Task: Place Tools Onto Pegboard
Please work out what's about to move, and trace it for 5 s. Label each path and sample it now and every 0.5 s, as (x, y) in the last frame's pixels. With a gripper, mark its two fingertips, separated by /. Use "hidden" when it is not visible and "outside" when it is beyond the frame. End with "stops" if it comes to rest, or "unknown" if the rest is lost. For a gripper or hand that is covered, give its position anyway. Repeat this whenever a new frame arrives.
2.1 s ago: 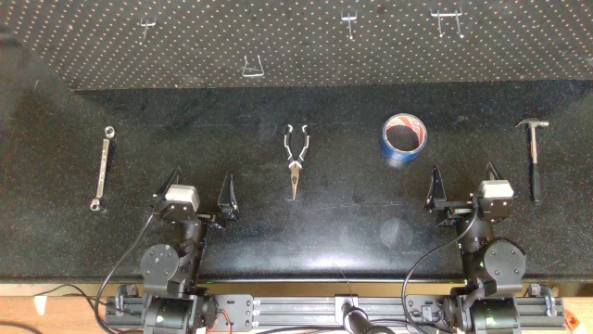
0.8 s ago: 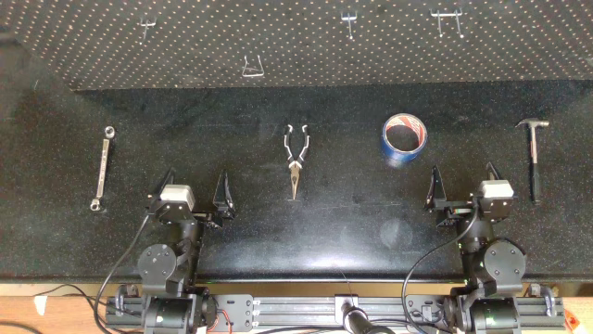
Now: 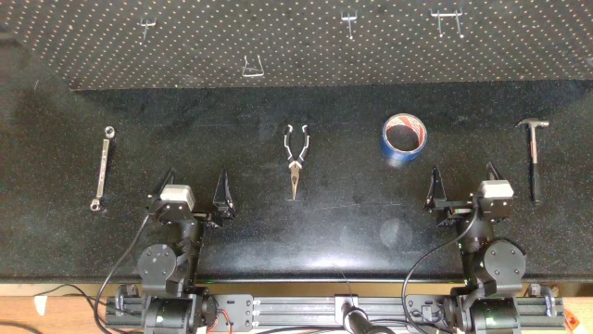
silver ring wrench: (103, 169) (103, 169) (103, 169) (103, 169) (103, 169) (103, 169) (103, 169) (103, 169) (103, 168) (99, 166) (88, 160)
robot's left gripper: (176, 169)/(224, 171) (176, 169)/(224, 171) (176, 169)/(224, 171) (155, 185)/(211, 191) (83, 212)/(148, 219) (31, 201)/(79, 193) (77, 161)/(119, 159) (86, 162)/(126, 159) (86, 163)/(126, 161) (99, 165)/(111, 165) (102, 162)/(104, 162)

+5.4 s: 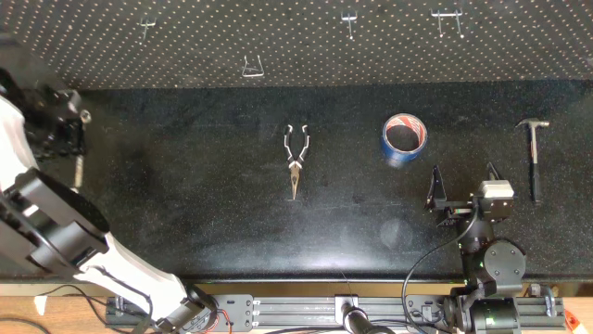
silver ring wrench: (80, 155) (103, 155) (126, 154) (141, 133) (150, 98) (155, 84) (151, 91) (154, 86) (162, 64) (166, 57) (164, 57)
robot's left gripper: (81, 149)/(83, 149) (66, 197)/(69, 197) (109, 125)/(111, 125) (130, 98)/(132, 98) (141, 86)/(143, 86) (158, 82)/(160, 82) (152, 86)/(154, 86) (152, 82)/(154, 82) (154, 69)/(160, 69) (115, 113)/(170, 108) (113, 159)/(174, 157)

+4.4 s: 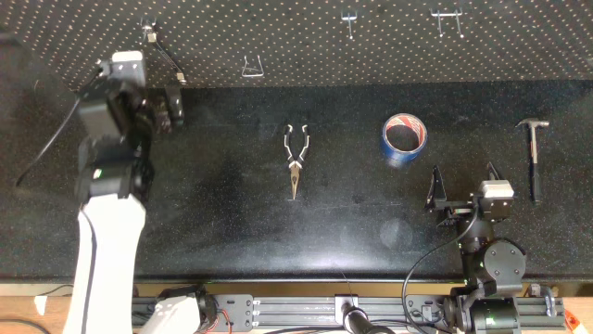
robot's left gripper: (118, 93)/(171, 88) (112, 155)/(173, 153) (128, 182)/(185, 181) (169, 168)/(214, 161) (240, 165)/(284, 159) (253, 152)/(298, 145) (265, 140)/(308, 136) (273, 135)/(315, 130) (274, 137)/(316, 133) (274, 143)/(315, 139) (286, 145)/(308, 144)

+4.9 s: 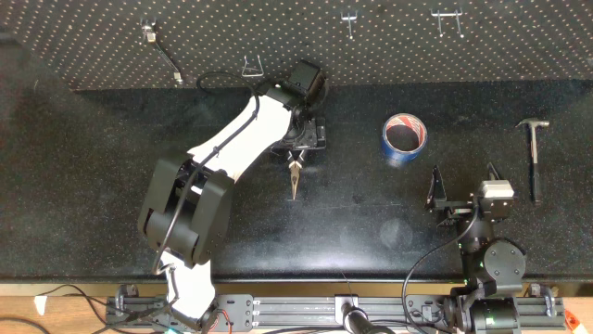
black and white needle-nose pliers: (296, 159) (295, 160) (295, 161) (258, 163) (222, 165) (209, 137) (231, 65) (231, 46) (233, 46) stops
robot's left gripper: (278, 146)/(315, 143) (286, 145)/(307, 144) (282, 149)/(304, 148) (230, 146)/(258, 144) (178, 216)/(210, 217) (227, 102)/(257, 103) (220, 48)/(248, 50) (214, 30)/(243, 27) (220, 36)/(246, 32) stops

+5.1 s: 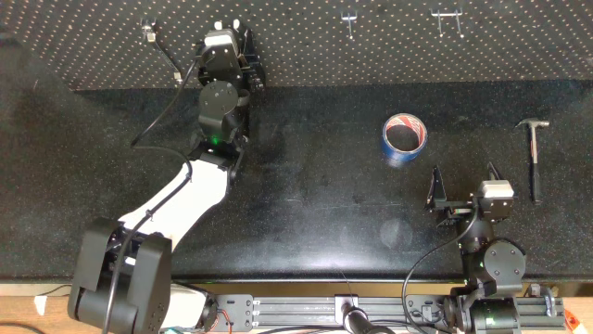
black and white needle-nose pliers: (237, 47) (240, 50) (250, 59) (260, 65) stops
robot's left gripper: (224, 37)/(249, 33) (226, 40)/(251, 37) (218, 40)/(259, 35) (193, 44)/(248, 44) (114, 148)/(173, 147) (130, 181)/(188, 186) (139, 205)/(198, 214) (132, 219)/(191, 216) (143, 212)/(196, 205) (175, 196)/(219, 192) (172, 196)/(216, 190)

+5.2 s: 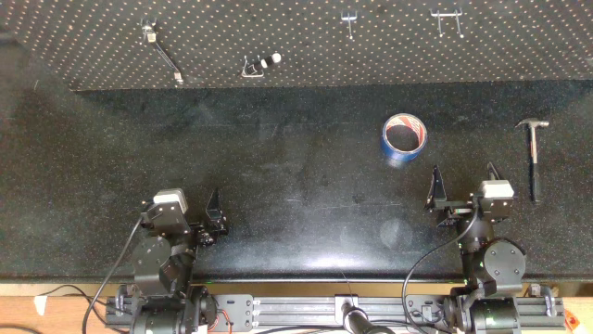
blue tape roll: (403, 138) (403, 138) (403, 138) (403, 138) (403, 138) (403, 138) (403, 138) (403, 138) (403, 129) (404, 114) (362, 62)
robot's left gripper: (172, 196)/(216, 190) (164, 186)/(210, 180) (158, 172)/(205, 166) stops
robot's right gripper: (436, 162)/(486, 161) (436, 162)/(486, 161) (436, 162)/(486, 161) (436, 162)/(486, 161) (440, 168)/(486, 173) (430, 135)/(475, 147) (387, 129)/(431, 130) (368, 129)/(410, 125) (383, 136)/(392, 135) (387, 114)/(389, 113) (339, 63)/(341, 62)

